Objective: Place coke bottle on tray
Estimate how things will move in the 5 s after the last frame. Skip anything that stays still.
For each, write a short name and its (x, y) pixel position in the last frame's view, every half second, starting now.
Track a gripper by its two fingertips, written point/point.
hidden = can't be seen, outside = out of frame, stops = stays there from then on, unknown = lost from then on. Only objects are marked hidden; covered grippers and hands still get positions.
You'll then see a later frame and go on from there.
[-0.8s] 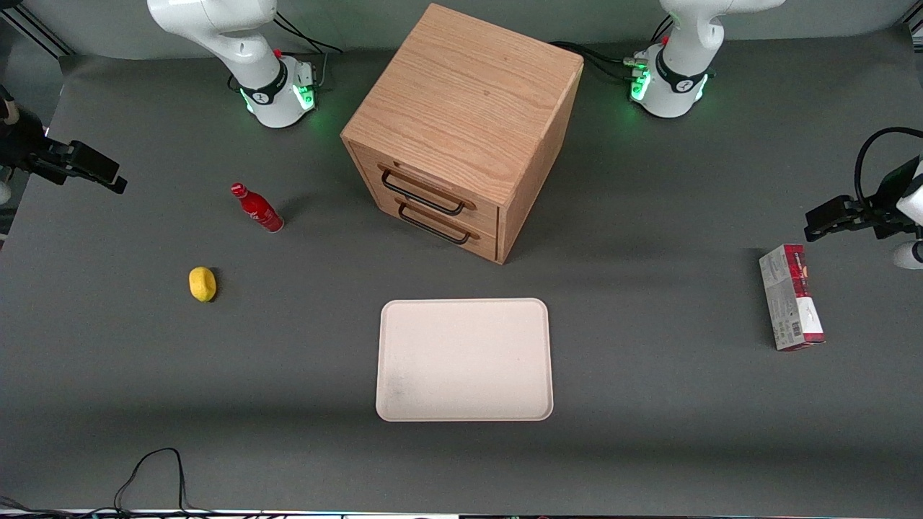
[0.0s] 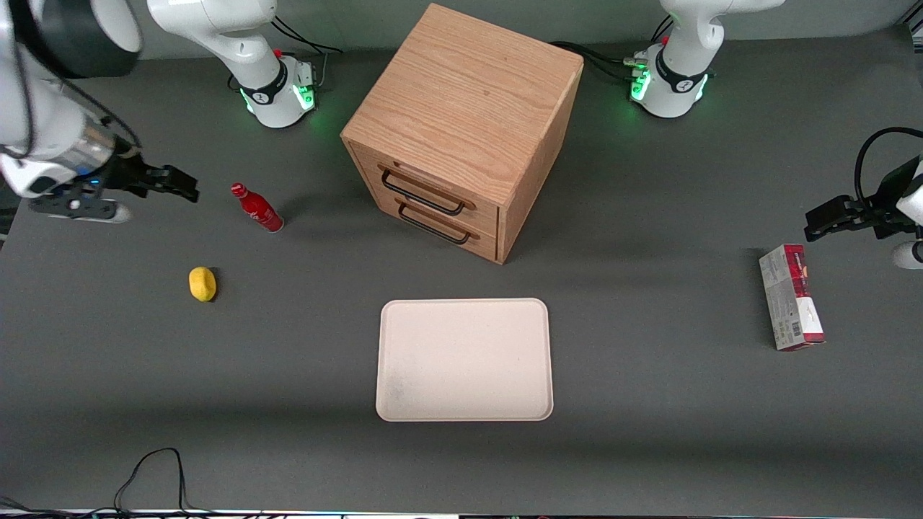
red coke bottle: (258, 209) (258, 209) (258, 209) (255, 212) (253, 216) (235, 236) (271, 264) (311, 295) (364, 342) (396, 374) (397, 380)
left gripper: (195, 200)/(196, 186) (229, 198)/(232, 184) (260, 196)/(265, 182) (250, 200)/(254, 188) (240, 204)/(244, 194) (217, 224)/(222, 212) (252, 253)/(256, 241) (293, 287)/(297, 274) (355, 335)/(361, 324) (393, 367)/(401, 357) (397, 375)/(406, 363)

